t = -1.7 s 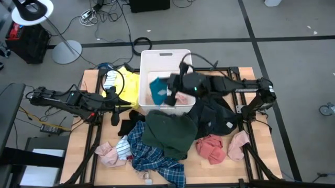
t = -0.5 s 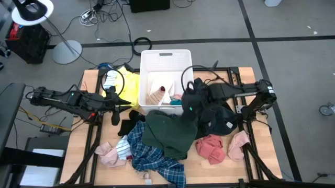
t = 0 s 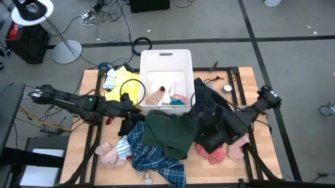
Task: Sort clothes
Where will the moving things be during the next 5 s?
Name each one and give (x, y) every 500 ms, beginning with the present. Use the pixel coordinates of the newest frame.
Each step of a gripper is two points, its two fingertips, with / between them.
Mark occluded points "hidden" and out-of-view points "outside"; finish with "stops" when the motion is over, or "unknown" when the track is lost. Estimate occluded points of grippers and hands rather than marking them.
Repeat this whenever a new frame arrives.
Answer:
dark green garment: (169, 134) (169, 134) (170, 135) (170, 135) (169, 131) (161, 124) (160, 123) stops
robot's left gripper: (142, 111)/(142, 114) (150, 117)/(151, 120) (158, 121)/(158, 122) (159, 128)/(159, 128) (159, 107)/(159, 107) (152, 66)/(152, 66) (158, 61)/(158, 61) (158, 71)/(158, 75) (154, 86)/(155, 92) (153, 100)/(153, 105) (156, 99)/(156, 100)
robot's right gripper: (197, 122)/(199, 120) (201, 132)/(203, 129) (201, 132)/(203, 129) (201, 132)/(202, 129) (199, 131)/(200, 128) (203, 131)/(204, 130) stops

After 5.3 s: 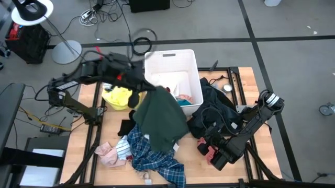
dark green garment: (161, 118) (159, 88) (164, 61) (167, 89) stops
coral red cloth: (211, 149) (211, 149) (211, 149) (211, 149) (211, 149) (211, 149) (211, 149) (211, 149) (211, 149) (210, 149) (203, 141)
robot's left gripper: (155, 87)/(155, 87) (153, 46)/(153, 46) (158, 34)/(158, 34) (168, 73)/(168, 73) (168, 82)/(168, 84) (161, 76)/(162, 80) (146, 96)/(146, 101) (135, 111)/(135, 116) (134, 117)/(134, 122) (134, 119)/(134, 125) (140, 124)/(139, 129)
robot's right gripper: (202, 132)/(202, 132) (200, 129)/(200, 129) (198, 129)/(198, 128) (198, 130)/(198, 129) (198, 129)/(198, 129) (200, 129)/(200, 129) (199, 132)/(200, 132) (200, 137)/(200, 137) (204, 145)/(206, 144) (207, 149)/(210, 146) (204, 146)/(204, 146)

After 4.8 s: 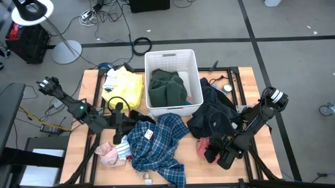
coral red cloth: (209, 148) (193, 130) (178, 112) (162, 95) (171, 87) (176, 85) stops
robot's left gripper: (137, 122)/(137, 127) (142, 129)/(142, 134) (144, 128)/(144, 133) (139, 126)/(139, 130) stops
robot's right gripper: (206, 149)/(208, 146) (194, 144)/(195, 144) (174, 129)/(174, 129) (167, 81)/(167, 81) (170, 65)/(170, 65) (173, 81)/(175, 80) (176, 80)/(178, 77) (198, 98)/(200, 96) (217, 129)/(219, 127) (230, 145)/(232, 143) (231, 149)/(233, 147)

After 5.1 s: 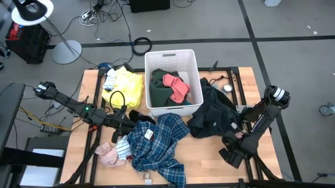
light pink cloth: (238, 145) (238, 144) (218, 128) (199, 112) (181, 101) (174, 109) (174, 109) (174, 109) (174, 109) (171, 109) (168, 109)
robot's right gripper: (231, 147)/(234, 146) (225, 149)/(225, 149) (216, 136)/(216, 136) (202, 112)/(202, 112) (179, 78)/(179, 78) (175, 73)/(175, 72) (181, 85)/(182, 83) (189, 106)/(191, 103) (189, 120)/(189, 118) (182, 117)/(182, 117) (183, 124)/(183, 124)

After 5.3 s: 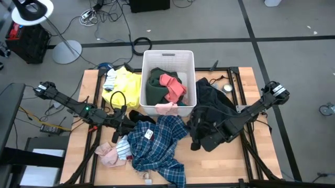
light pink cloth: (166, 109) (166, 109) (166, 109) (166, 108) (166, 108) (166, 108) (166, 108) (166, 108) (165, 108) (166, 104) (169, 93)
robot's right gripper: (183, 125)/(183, 125) (181, 119)/(181, 119) (180, 114)/(180, 114) (179, 114)/(179, 114) (169, 105)/(169, 105) (169, 101)/(169, 100) (171, 107)/(171, 106) (166, 106)/(166, 104) (164, 106)/(165, 103) (166, 97)/(166, 96) (169, 66)/(169, 66)

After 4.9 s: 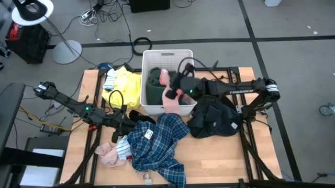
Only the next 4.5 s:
light pink cloth: (169, 94) (168, 90) (167, 87) stops
robot's left gripper: (137, 125)/(136, 130) (137, 125)/(136, 130) (137, 125)/(136, 130) (136, 119)/(136, 124) (125, 96)/(128, 99) (128, 94)/(130, 96) (127, 94)/(129, 96) (122, 89)/(127, 92) (124, 97)/(129, 99) (131, 98)/(132, 98)
robot's right gripper: (169, 71)/(169, 71) (164, 79)/(165, 78) (169, 86)/(171, 83) (178, 96)/(181, 92) (190, 107)/(193, 103) (193, 121)/(195, 116) (200, 124)/(203, 121) stops

